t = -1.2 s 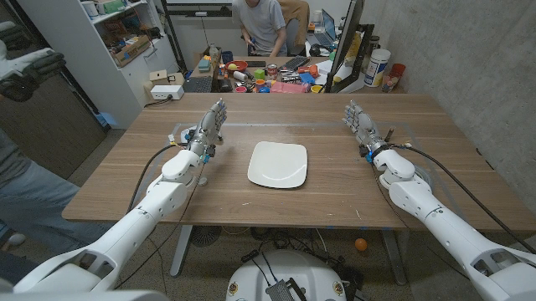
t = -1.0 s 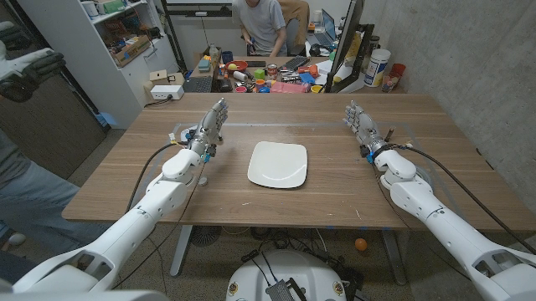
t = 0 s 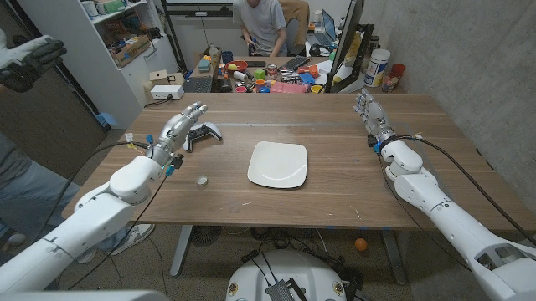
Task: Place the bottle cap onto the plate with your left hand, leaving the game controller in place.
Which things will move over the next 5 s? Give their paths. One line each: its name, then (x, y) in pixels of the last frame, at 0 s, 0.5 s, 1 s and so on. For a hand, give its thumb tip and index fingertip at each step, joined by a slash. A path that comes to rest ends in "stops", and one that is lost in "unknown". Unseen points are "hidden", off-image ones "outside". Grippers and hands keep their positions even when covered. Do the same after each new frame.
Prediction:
left robot hand: (195, 119)/(201, 103) (198, 137)/(189, 115) (189, 162)/(185, 137) (191, 177)/(182, 157) (201, 183)/(195, 169) (203, 185)/(206, 177) (202, 185)/(206, 179) (204, 186)/(208, 181) (206, 189)/(212, 185) (207, 189)/(215, 186) (215, 179)/(221, 177)
right robot hand: (354, 108)/(364, 89) (354, 107)/(363, 87) (357, 98)/(366, 79) (361, 89)/(370, 70) (364, 86)/(374, 66) (367, 85)/(379, 65) (369, 88)/(383, 68) (369, 89)/(384, 69) (370, 88)/(384, 68) (375, 83)/(390, 62) (379, 78)/(399, 58)
gloved human hand: (49, 38)/(63, 43) (49, 30)/(64, 36) (45, 17)/(61, 24) (42, 12)/(58, 20) (41, 13)/(58, 20) (44, 16)/(60, 24) (45, 17)/(61, 25) (45, 17)/(61, 24) (36, 12)/(52, 19) (18, 2)/(35, 7) (17, 4)/(36, 11)

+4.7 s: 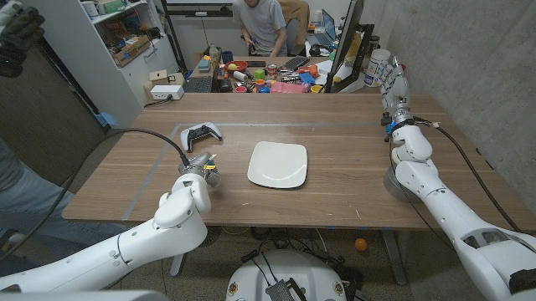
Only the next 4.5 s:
small grey bottle cap: hidden hidden hidden hidden hidden (269, 137) (273, 149) (282, 153) stops
left robot hand: (210, 186)/(218, 182) (217, 176)/(223, 175) (228, 156)/(233, 154) (247, 135)/(253, 136) (261, 127)/(268, 128) (265, 138)/(272, 139) (270, 149)/(276, 150) (279, 154)/(286, 154) (277, 144)/(292, 138) (274, 111)/(291, 99)
right robot hand: (379, 79)/(395, 57) (379, 78)/(400, 59) (380, 80)/(400, 60) (384, 81)/(405, 61) (387, 78)/(408, 59) (385, 72)/(405, 53) (380, 70)/(399, 52) stops
gloved human hand: (18, 3)/(37, 11) (17, 4)/(35, 12) (19, 8)/(38, 14) (15, 4)/(34, 10) (14, 2)/(34, 5) (18, 1)/(39, 2) (21, 0)/(42, 4) (21, 1)/(41, 4) (13, 1)/(34, 3) (7, 2)/(25, 6)

